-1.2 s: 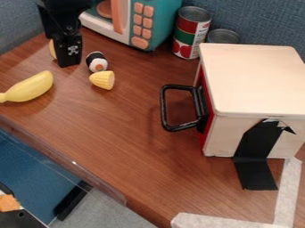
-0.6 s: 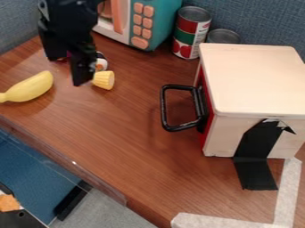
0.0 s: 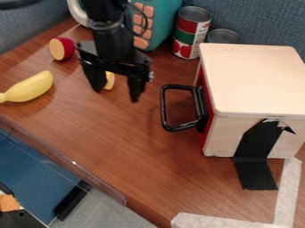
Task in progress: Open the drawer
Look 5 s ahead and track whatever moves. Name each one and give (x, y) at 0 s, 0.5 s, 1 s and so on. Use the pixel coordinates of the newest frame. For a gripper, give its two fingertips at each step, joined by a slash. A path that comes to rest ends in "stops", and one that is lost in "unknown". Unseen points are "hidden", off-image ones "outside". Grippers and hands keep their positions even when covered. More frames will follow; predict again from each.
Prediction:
red-fronted wooden drawer with black handle: (234, 106) (234, 106) (234, 106) (234, 106) (232, 105) (222, 105) (198, 105) (180, 105) (173, 105) (168, 106) (166, 107)
black robot gripper: (98, 91)/(135, 101) (120, 106)/(155, 109) (132, 115)/(167, 116) (144, 123)/(179, 123) (151, 127)/(172, 125) (148, 126)/(155, 125) (124, 125)/(132, 124) (106, 123)/(115, 122) (96, 124)/(109, 123) (87, 126)/(107, 126) (81, 127)/(105, 127)

